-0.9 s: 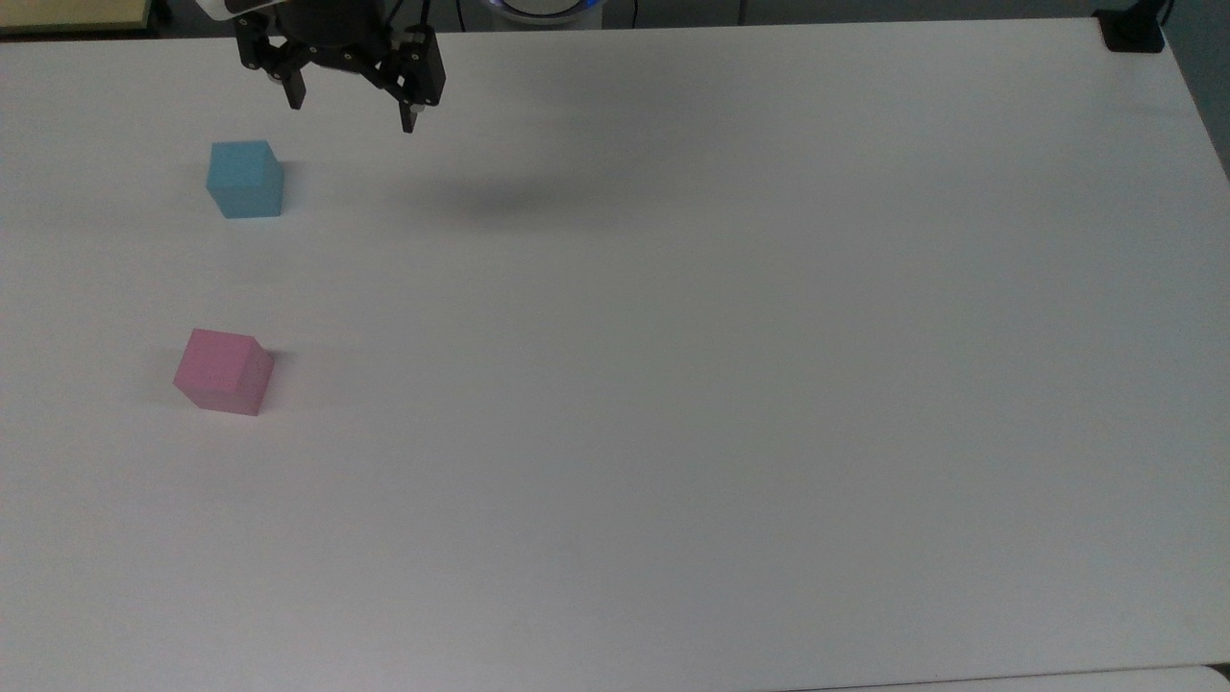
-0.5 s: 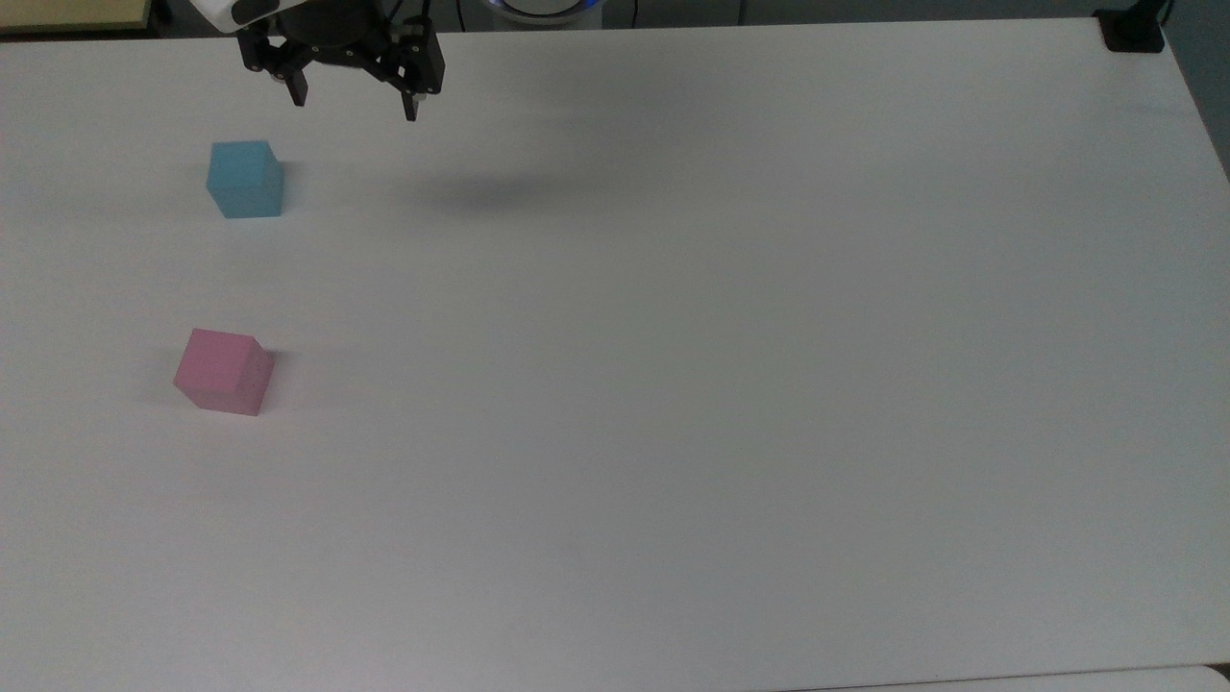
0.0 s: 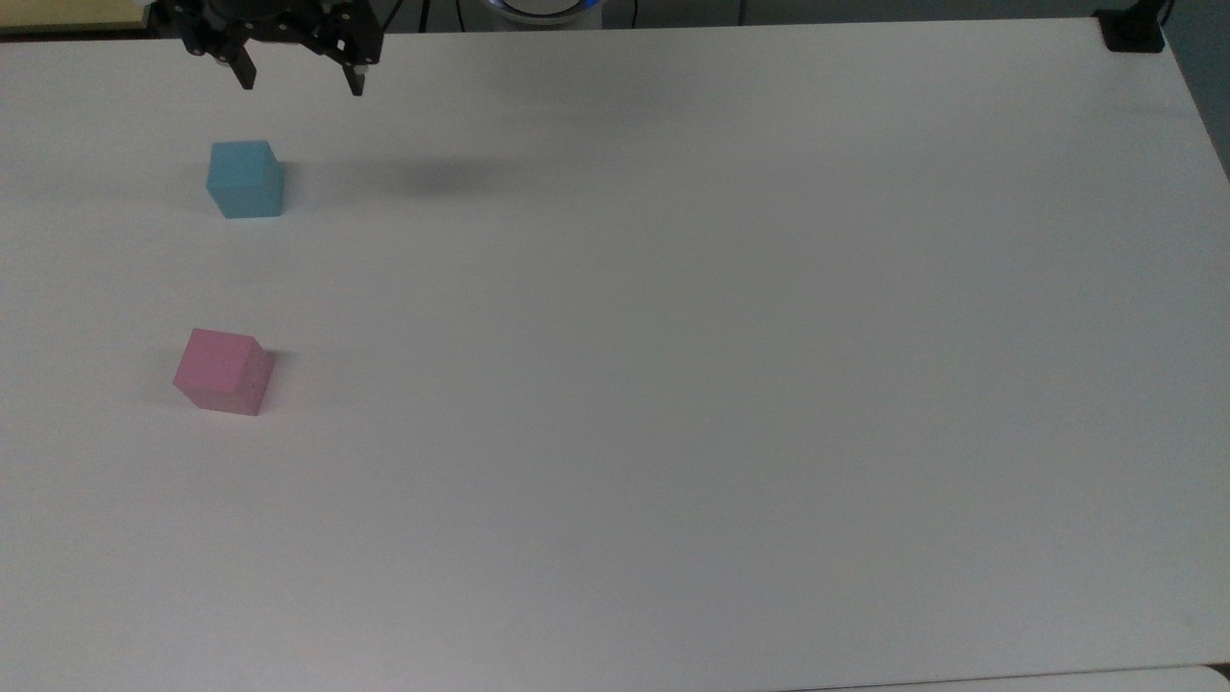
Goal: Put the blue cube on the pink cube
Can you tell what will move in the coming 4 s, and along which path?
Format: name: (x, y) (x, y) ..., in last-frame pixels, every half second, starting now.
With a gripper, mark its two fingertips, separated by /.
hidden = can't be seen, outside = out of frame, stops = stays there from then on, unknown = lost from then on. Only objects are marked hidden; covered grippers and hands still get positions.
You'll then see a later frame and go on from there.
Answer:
blue cube: (246, 179) (246, 179) (246, 179) (245, 179) (233, 182) (189, 205) (180, 282) (197, 332) (198, 338)
gripper: (253, 82)/(353, 89) (186, 89)/(276, 98) (184, 111)/(270, 115) (194, 160)/(278, 164) (211, 174)/(262, 176) (159, 179)/(215, 186) (151, 271)/(207, 284) (168, 313)/(221, 327) (147, 301)/(237, 327)

